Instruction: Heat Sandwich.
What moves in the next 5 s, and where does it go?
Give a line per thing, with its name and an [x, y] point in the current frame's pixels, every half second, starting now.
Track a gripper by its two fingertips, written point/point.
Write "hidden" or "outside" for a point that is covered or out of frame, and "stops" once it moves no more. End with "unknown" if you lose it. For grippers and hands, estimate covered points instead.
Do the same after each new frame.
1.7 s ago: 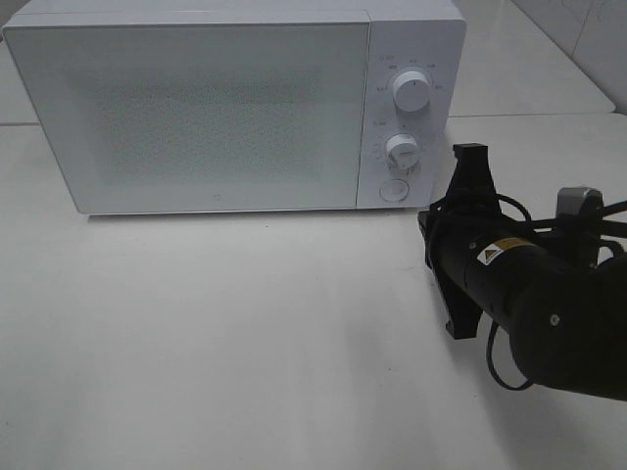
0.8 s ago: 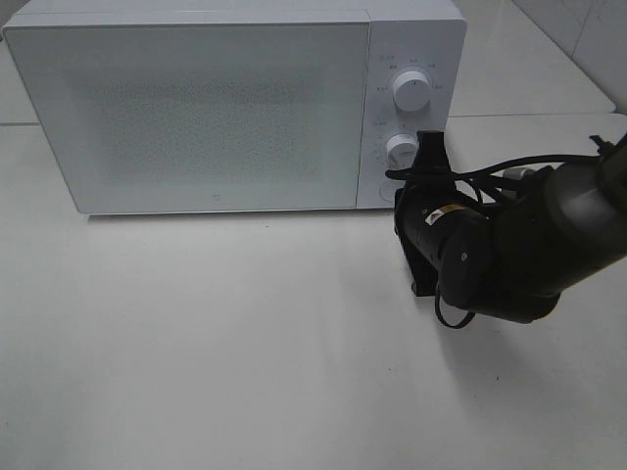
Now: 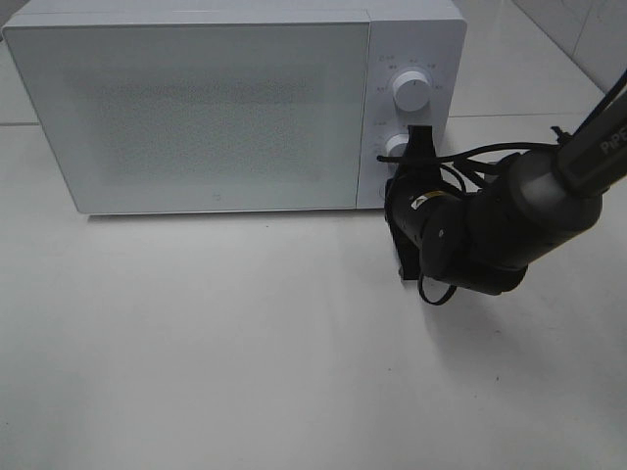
white microwave door: [201, 118] [201, 118] [199, 126] [183, 161] [127, 208] [105, 224] stops
black robot gripper: [395, 189]/[395, 196] [394, 188]/[394, 195] [392, 187]/[392, 194] [391, 186]/[391, 193] [391, 185]/[391, 191] [393, 183]/[393, 190] [402, 181]/[402, 189] [390, 185]/[391, 193] [377, 210]/[380, 217] [369, 245]/[374, 251] [399, 284]/[406, 290]

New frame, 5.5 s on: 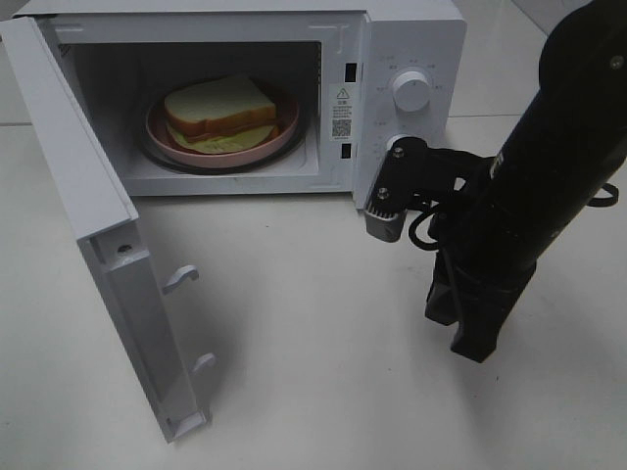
black robot gripper: [427, 312]/[436, 318] [430, 285]/[434, 290] [439, 280]/[444, 285] [445, 268]/[450, 274] [402, 234]/[406, 239] [355, 216]/[359, 222] [313, 202]/[317, 208] [275, 188]/[280, 196] [255, 176]/[258, 191] [239, 162]/[240, 185] [229, 150]/[230, 183]

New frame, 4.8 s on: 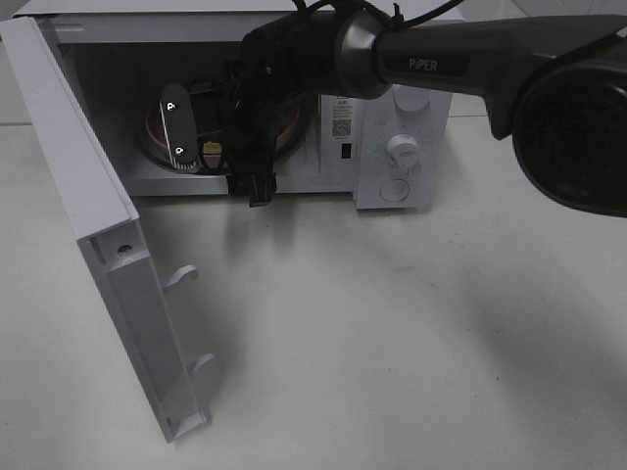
pink plate with sandwich: [222, 123] [222, 123] [222, 123] [222, 124] [222, 127] [225, 133] [230, 142] [236, 150] [245, 154] [273, 166] [314, 190]
black robot gripper: [232, 152]/[233, 182] [223, 148]/[224, 184] [219, 149]/[219, 183] [218, 153]/[218, 180] [221, 162]/[221, 170] [228, 168]/[228, 176] [243, 177]/[242, 186] [263, 185]/[261, 195] [286, 192]/[284, 202] [322, 209]/[318, 221] [366, 243]/[359, 260]

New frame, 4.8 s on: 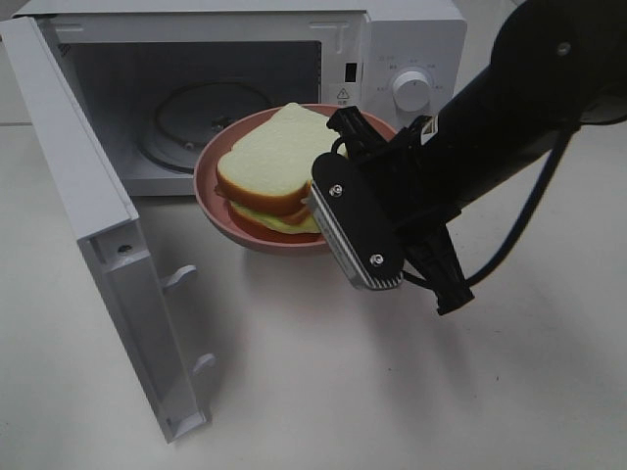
pink plate with sandwich: [297, 178] [341, 208] [386, 229] [479, 245] [546, 236] [595, 217] [625, 196] [625, 181] [625, 177] [625, 190] [625, 211]
black robot gripper: [347, 225]/[343, 239] [394, 270]/[384, 291] [423, 310]/[432, 332] [511, 335]/[519, 358] [568, 320]/[564, 344] [612, 288]/[609, 308] [625, 260]/[625, 279] [625, 223]/[625, 241] [611, 201]/[610, 217] [611, 207]/[609, 221] [600, 221]/[598, 235]

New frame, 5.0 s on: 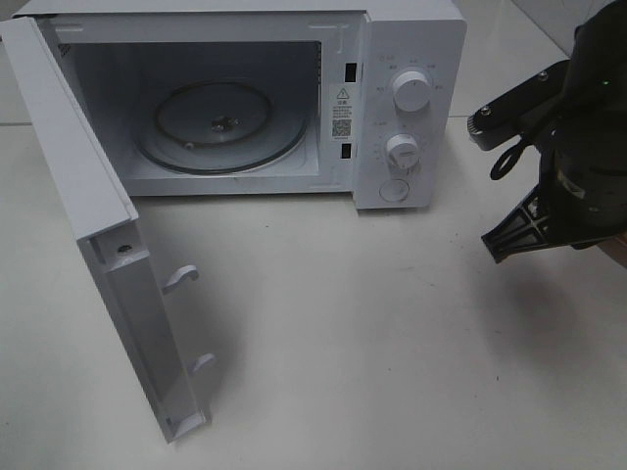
pink plate with sandwich: [625, 211] [625, 237] [625, 245] [625, 266] [625, 277] [625, 292] [625, 300] stops
black robot gripper: [600, 221]/[598, 235] [601, 247]/[598, 260] [603, 257]/[601, 270] [589, 280]/[586, 294] [588, 286]/[585, 300] [590, 302]/[586, 315] [583, 308]/[571, 325] [589, 304]/[551, 332] [593, 310]/[554, 338] [600, 318]/[551, 336] [625, 318]/[609, 323]

